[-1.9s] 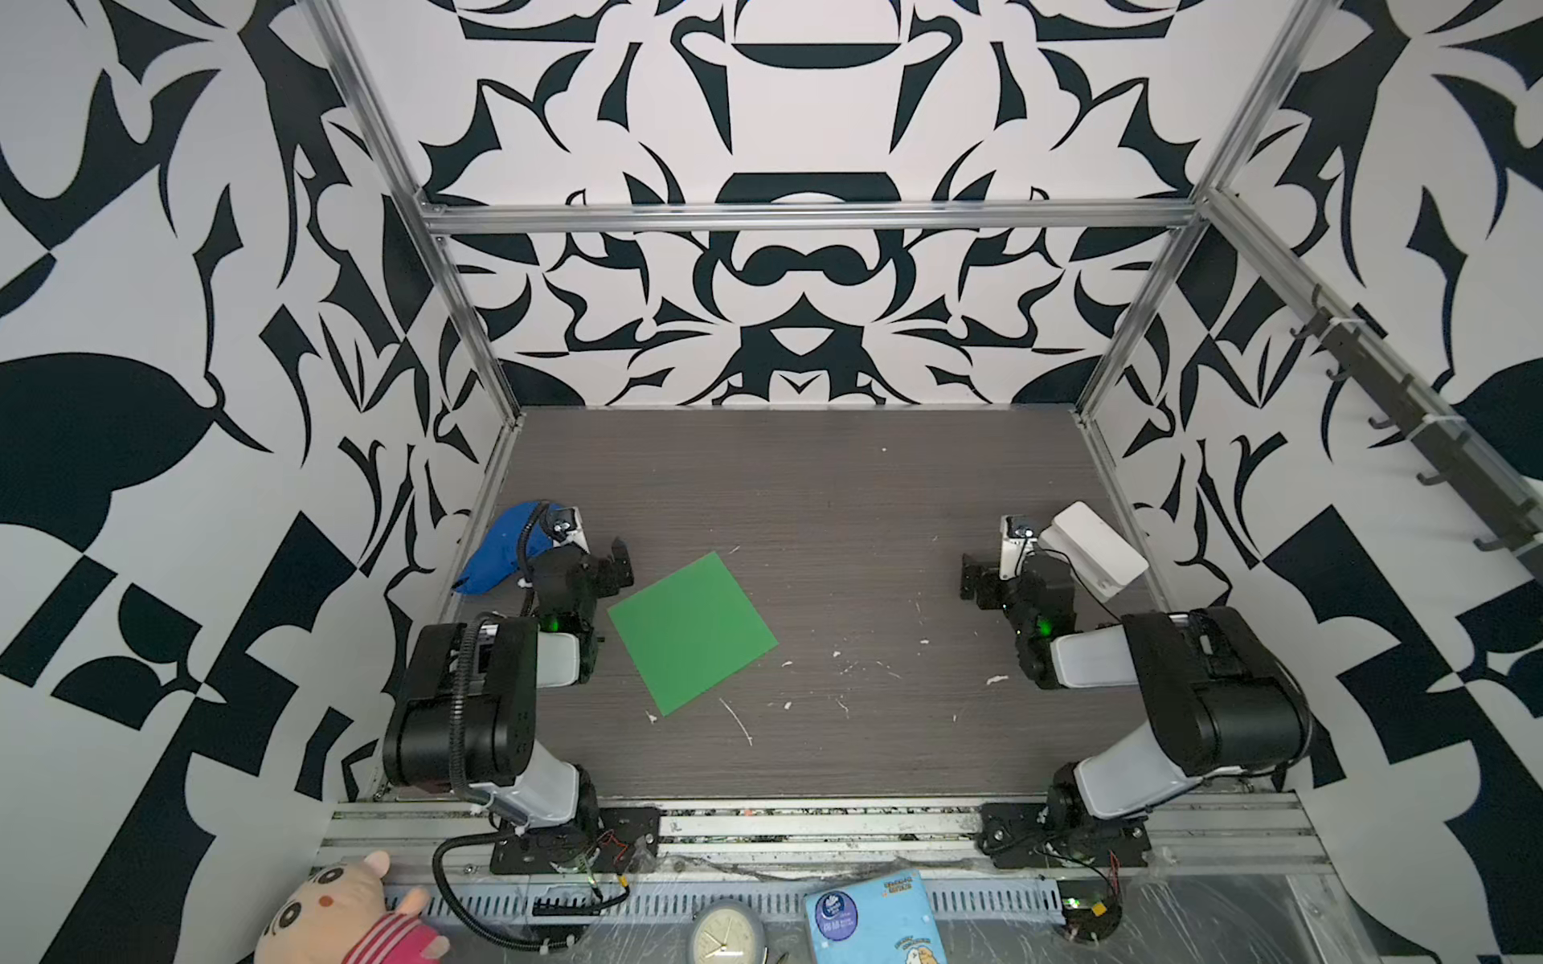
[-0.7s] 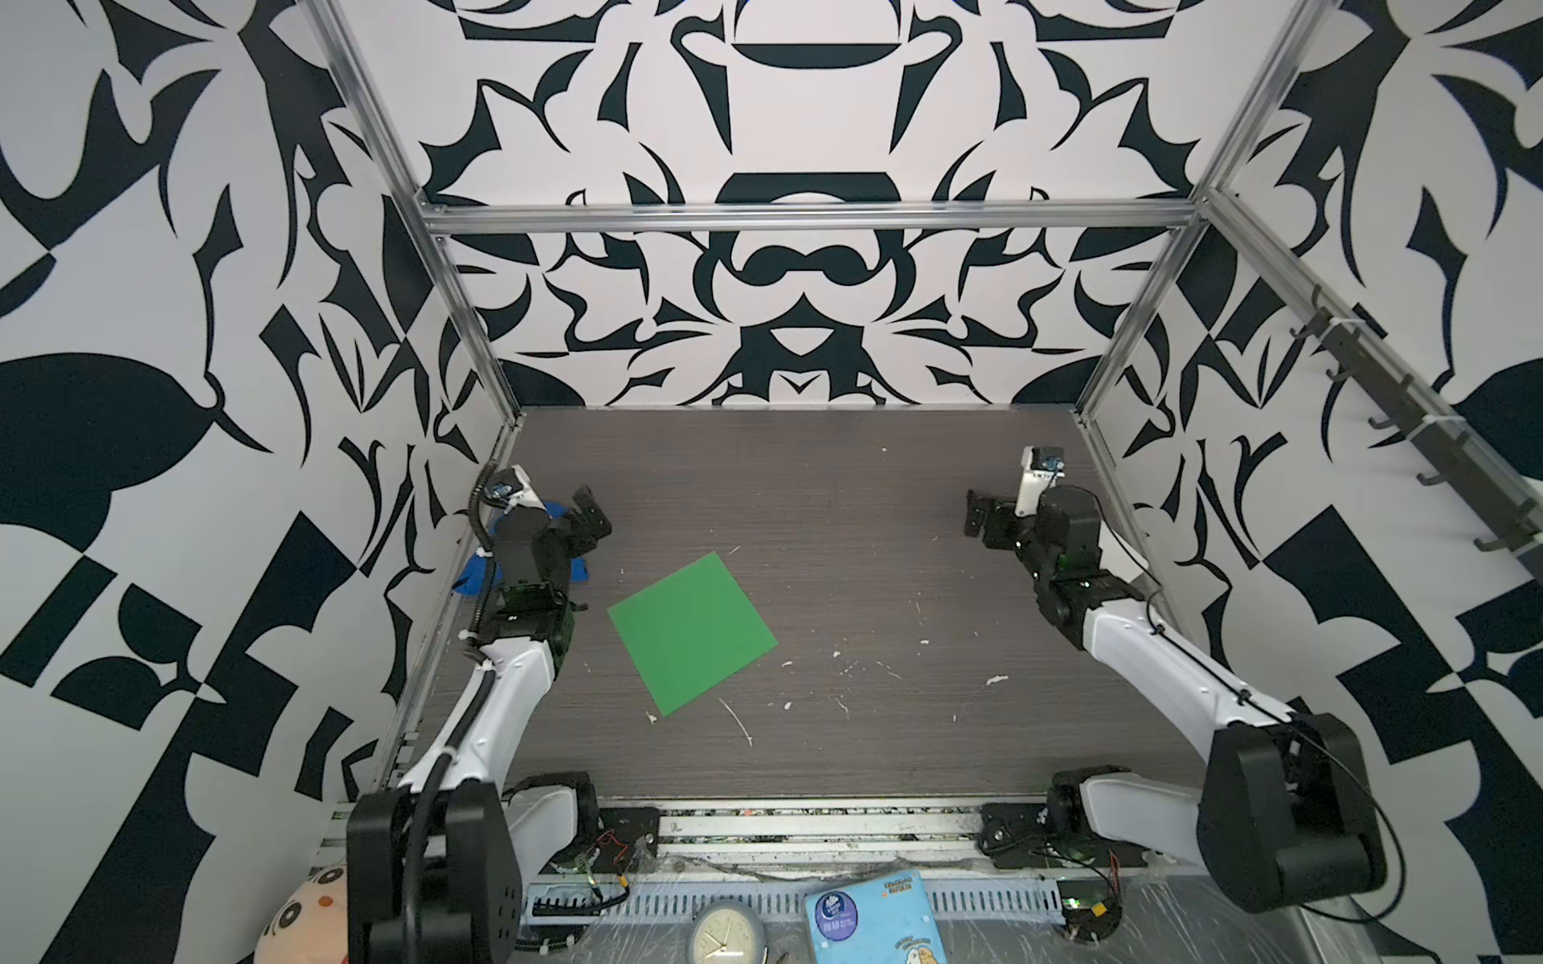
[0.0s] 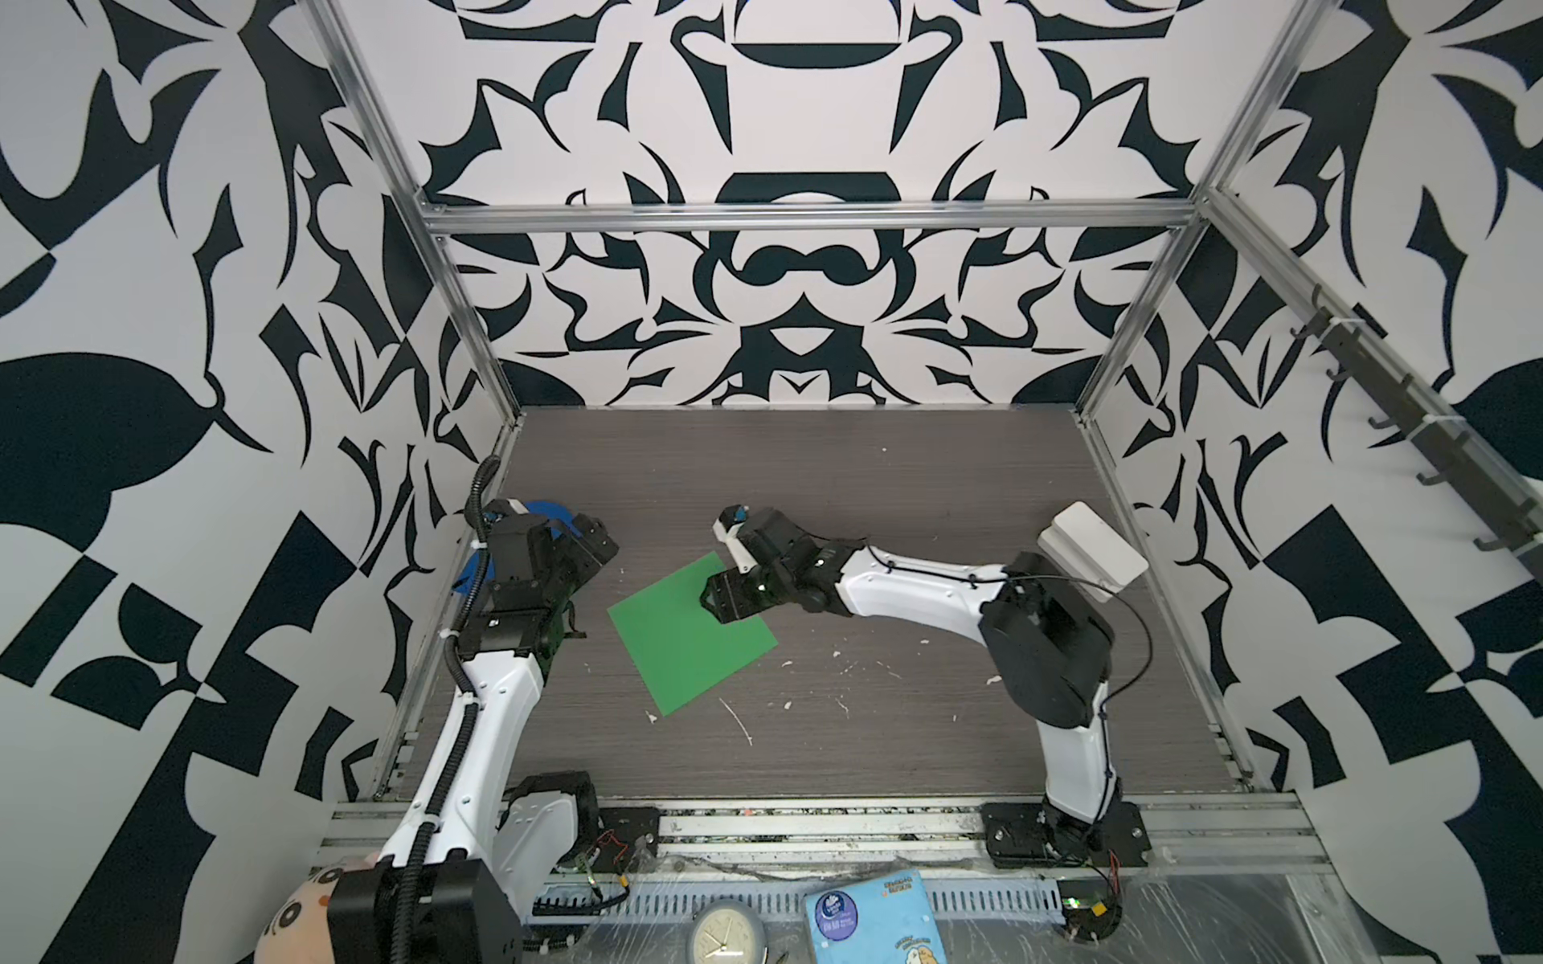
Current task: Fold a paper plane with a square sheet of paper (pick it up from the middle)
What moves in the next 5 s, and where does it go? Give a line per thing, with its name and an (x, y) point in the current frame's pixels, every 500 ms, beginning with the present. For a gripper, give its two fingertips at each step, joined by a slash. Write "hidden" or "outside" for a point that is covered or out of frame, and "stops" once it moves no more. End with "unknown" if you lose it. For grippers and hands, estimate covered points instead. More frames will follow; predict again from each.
green paper sheet: (692, 631) (692, 631) (767, 610) (808, 612) (808, 612) (808, 612) (808, 612) (801, 610) (793, 607) (805, 588) (808, 586)
robot's left gripper: (551, 566)/(598, 524) (544, 572)/(592, 529) (563, 572)/(610, 531) (695, 562)/(749, 540) (773, 603)/(831, 594) (778, 611)/(835, 604) (775, 612)/(832, 609) (780, 613)/(826, 610) (793, 600)/(800, 598) (808, 565)/(815, 561) (796, 595)/(806, 590)
robot's right gripper: (705, 598)/(740, 585) (679, 628)/(710, 617) (752, 602)/(785, 601) (821, 553)/(861, 562) (914, 556)/(966, 570) (909, 564)/(960, 577) (909, 565)/(959, 579) (911, 564)/(961, 578) (911, 565)/(961, 579) (878, 565)/(919, 577) (839, 573)/(866, 579)

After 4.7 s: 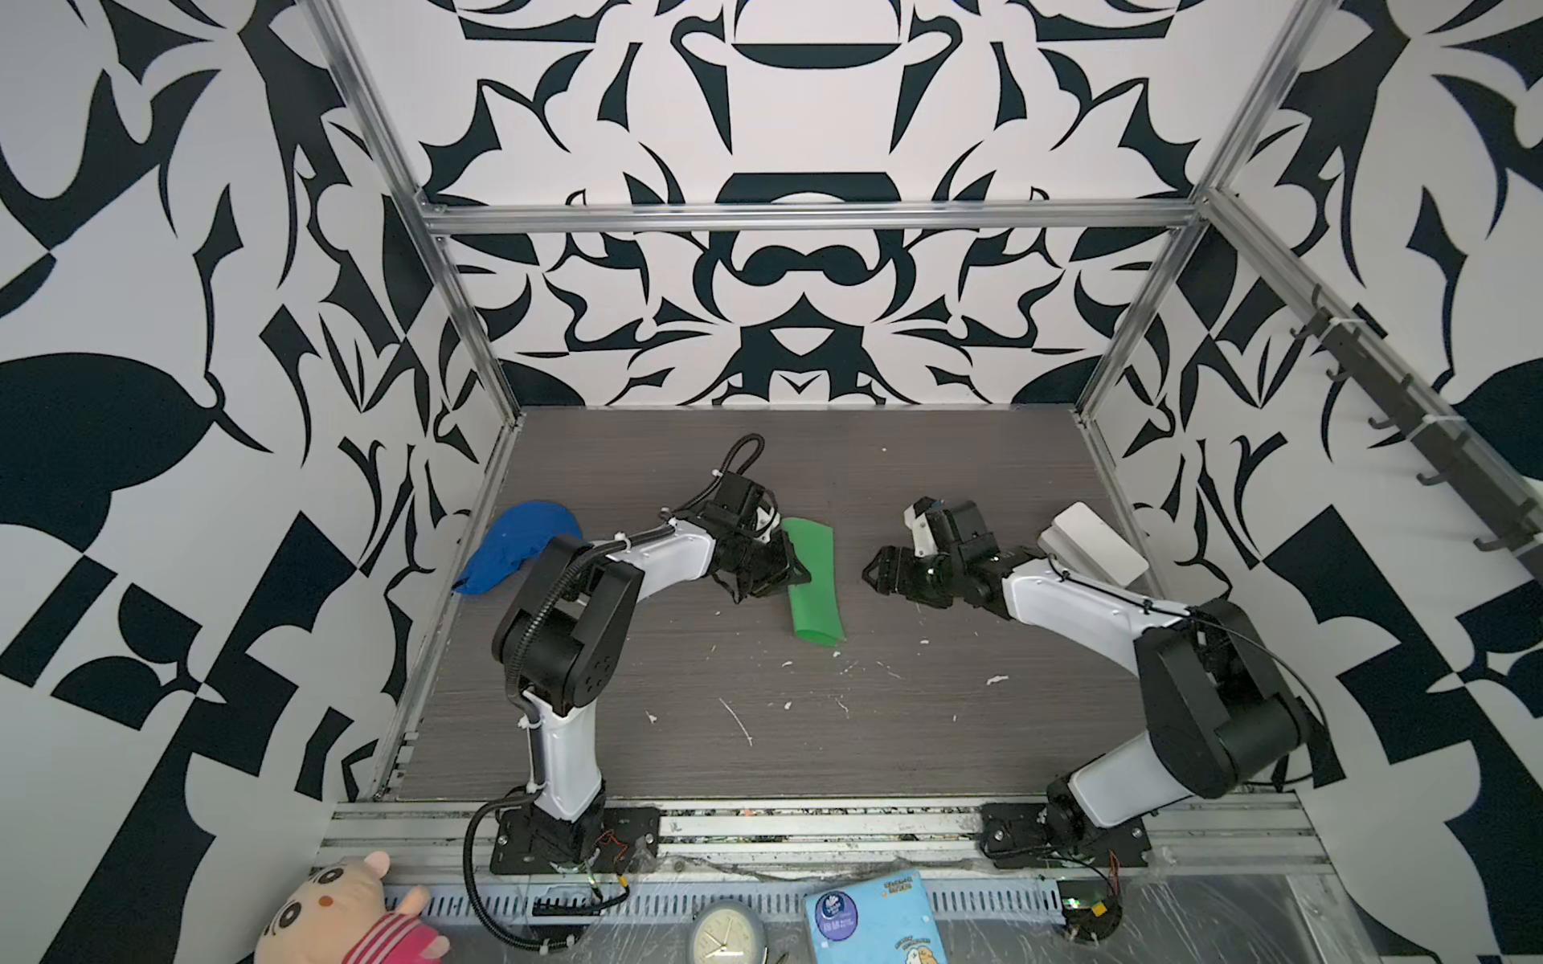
green paper sheet: (810, 581) (806, 589) (803, 595) (802, 595) (798, 595) (795, 595) (790, 594) (785, 593) (778, 593) stops
robot's left gripper: (803, 583)/(811, 578) (791, 598)/(802, 593) (783, 600)/(800, 592) (780, 597)/(797, 590) (767, 600)/(792, 590) (758, 596)/(788, 585) (753, 600)/(782, 590) (747, 599)/(772, 590) (744, 601)/(766, 592) (742, 601)/(767, 591) (730, 591)/(767, 575)
robot's right gripper: (865, 574)/(900, 583) (827, 572)/(849, 577) (816, 578)/(828, 580) (810, 573)/(817, 574) (811, 583)/(817, 584) (809, 583)/(815, 584) (796, 576)/(802, 577) (804, 571)/(815, 573) (799, 581)/(807, 582) (798, 582)/(799, 583) (793, 580)/(793, 580)

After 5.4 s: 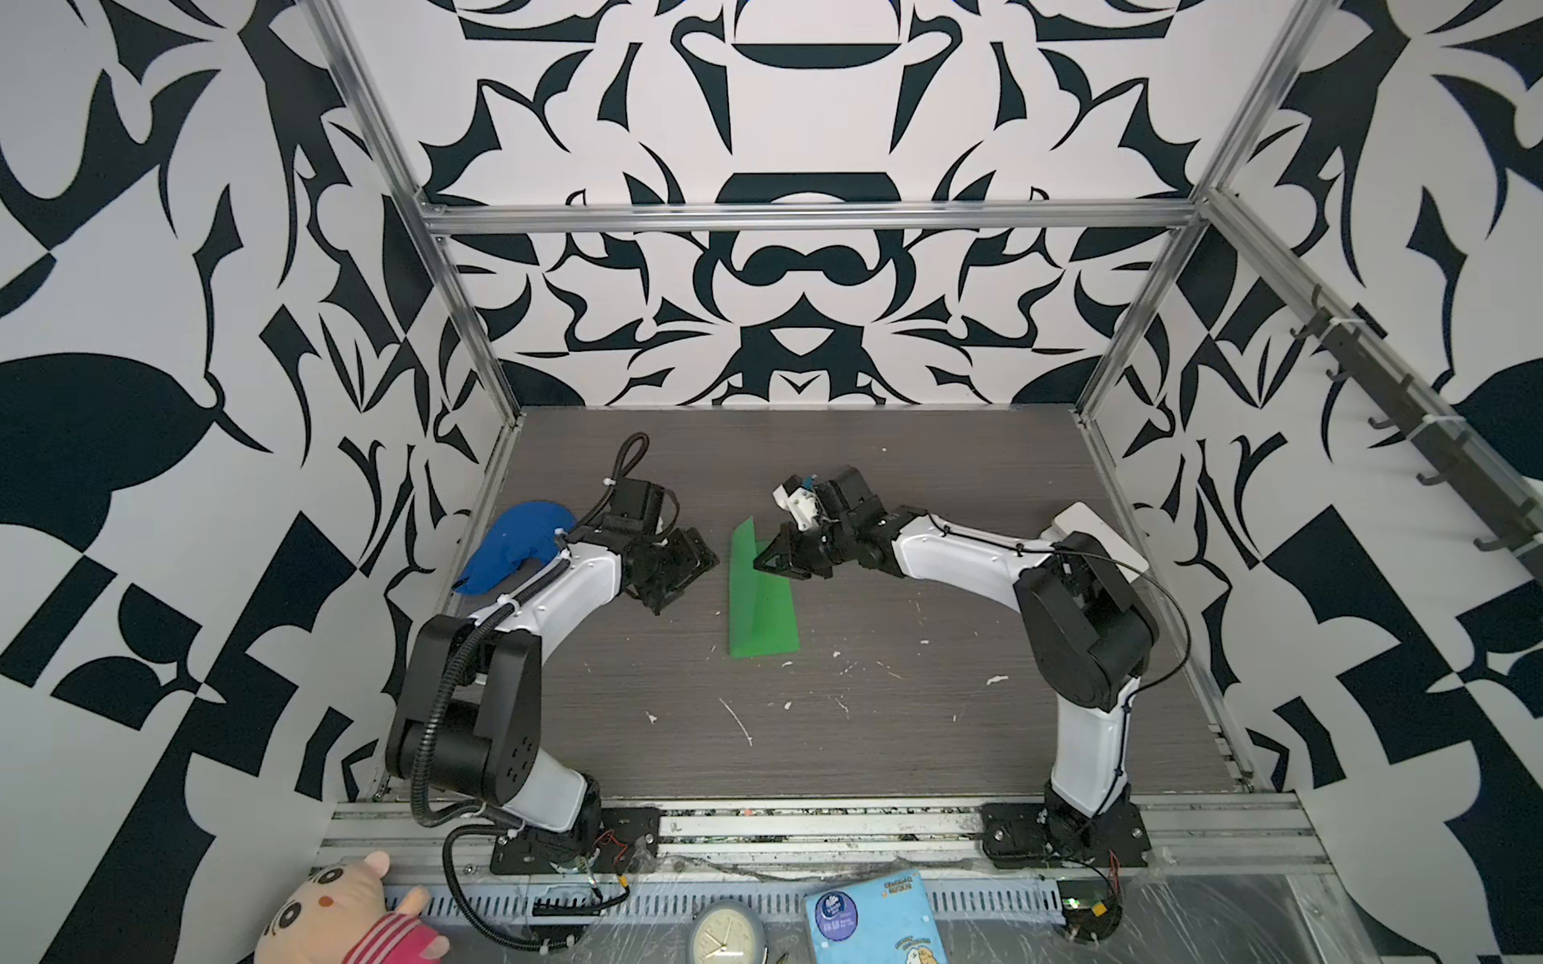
robot's left gripper: (685, 589)/(720, 561) (684, 594)/(713, 567) (705, 598)/(737, 574) (730, 593)/(761, 574) (735, 600)/(760, 586) stops
robot's right gripper: (756, 566)/(756, 566) (741, 571)/(741, 571) (766, 574)/(766, 574) (785, 573)/(785, 573) (789, 585)/(789, 585) (790, 582)/(790, 582) (789, 575)/(799, 575) (805, 563)/(817, 565) (802, 580)/(813, 581) (793, 582)/(798, 583) (786, 585)/(789, 585)

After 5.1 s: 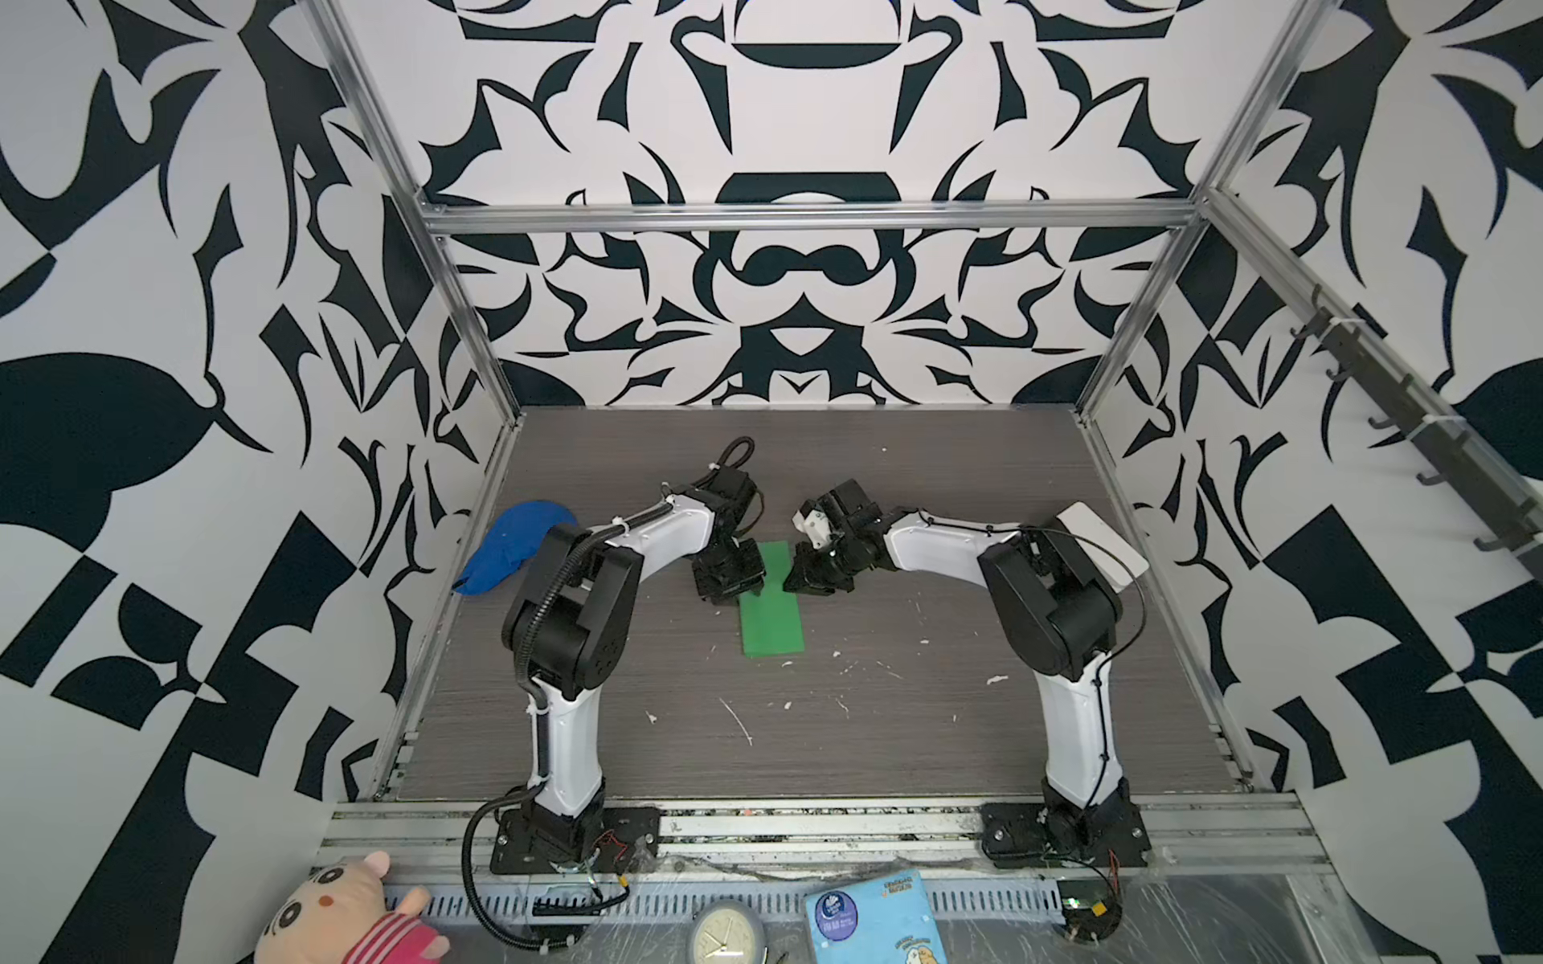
robot's left gripper: (738, 602)/(758, 594) (738, 602)/(758, 594) (737, 599)/(762, 589) (746, 557)/(757, 549) (762, 585)/(763, 583) (746, 590)/(749, 588) (740, 589)/(744, 586) (740, 593)/(740, 592) (747, 608)/(748, 608) (737, 630)/(738, 630) (749, 623)/(751, 621)

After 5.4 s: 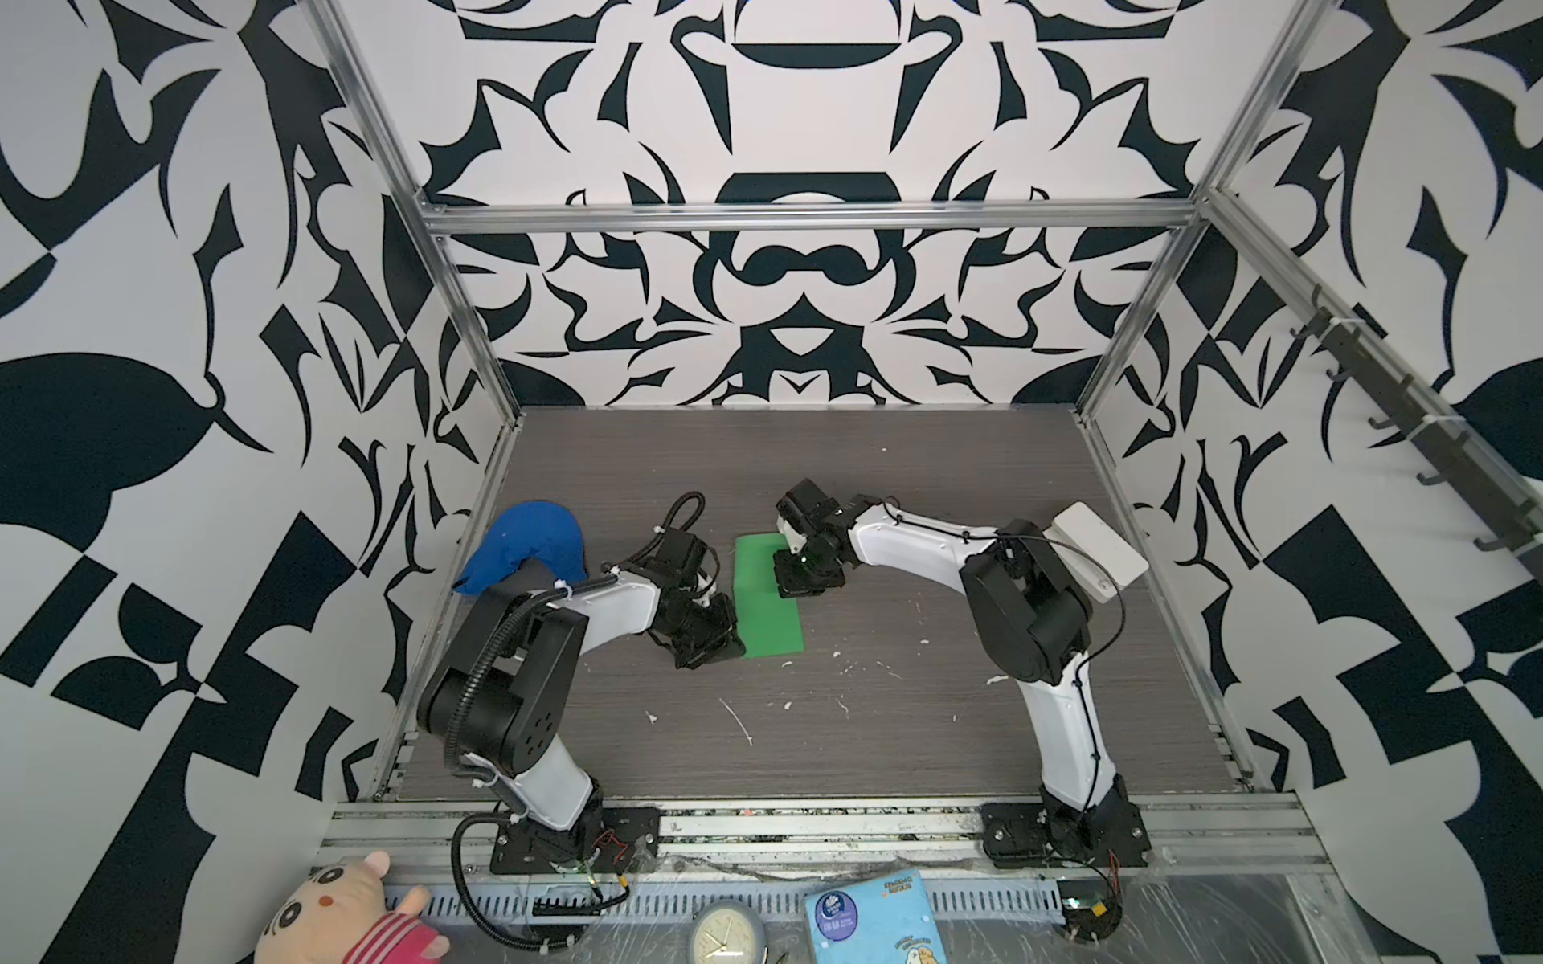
robot's left gripper: (742, 654)/(744, 652) (736, 618)/(744, 612) (747, 559)/(750, 556) (743, 556)/(746, 554) (709, 555)/(711, 554) (750, 568)/(751, 568) (723, 569)/(724, 568) (736, 563)/(738, 561) (734, 589)/(735, 589) (734, 580)/(735, 579) (741, 569)/(741, 568)

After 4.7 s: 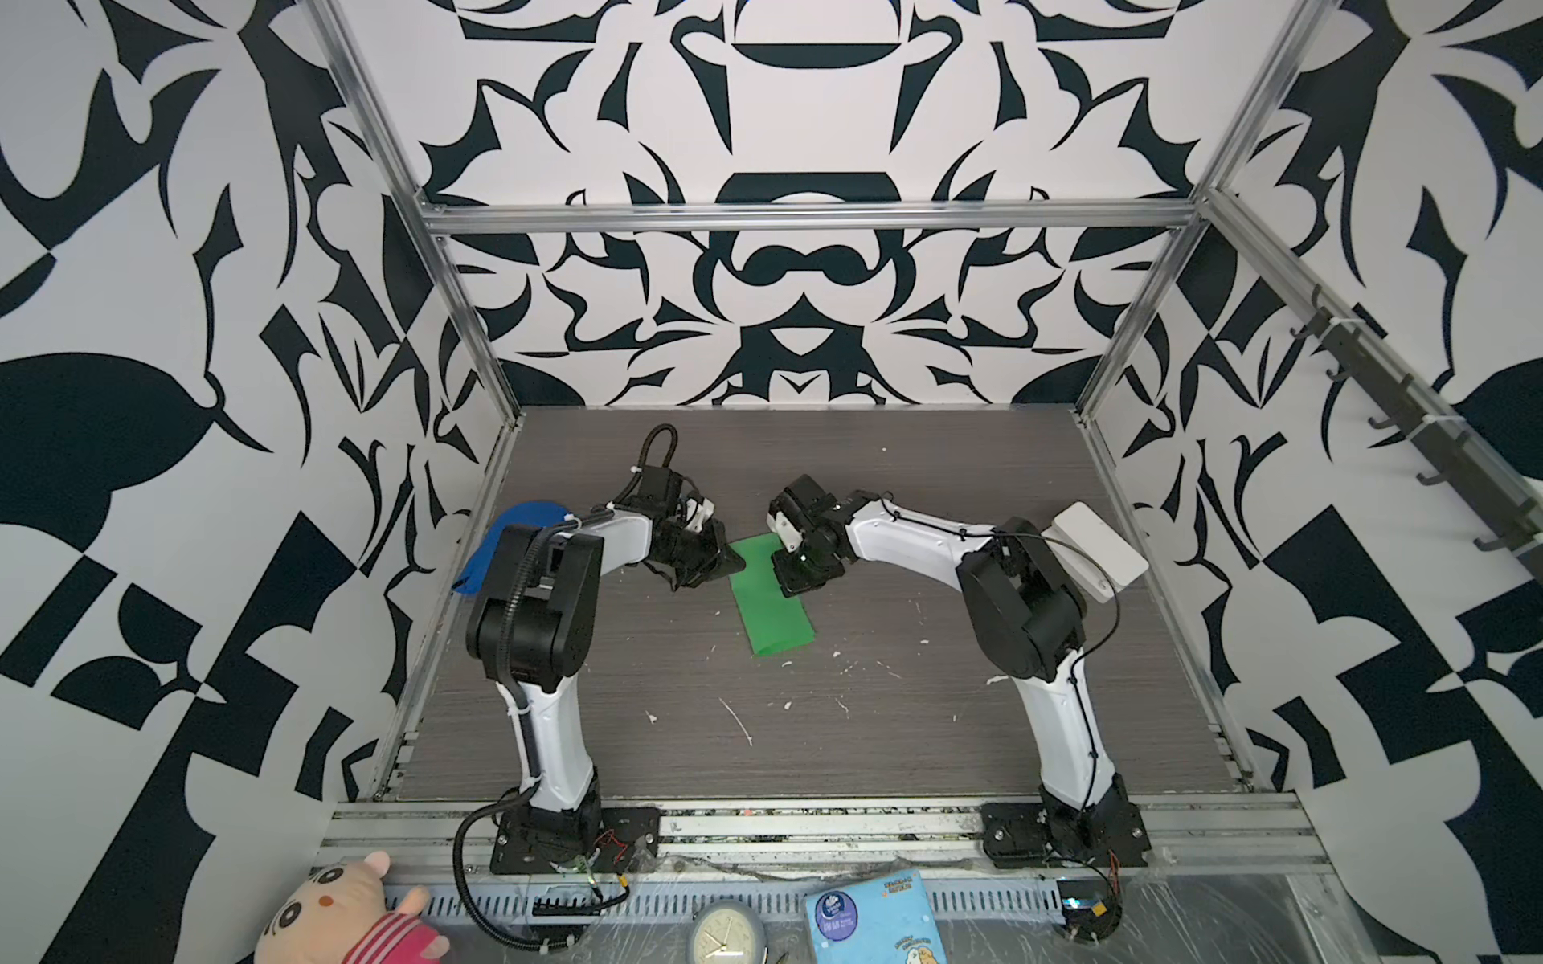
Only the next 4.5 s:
robot's right gripper: (790, 586)/(790, 586) (793, 575)/(793, 575) (740, 609)/(740, 609) (740, 596)/(740, 596) (752, 596)/(752, 596) (769, 622)/(769, 622) (779, 639)/(779, 639) (795, 617)/(801, 617) (823, 580)/(844, 587) (811, 594)/(826, 599)

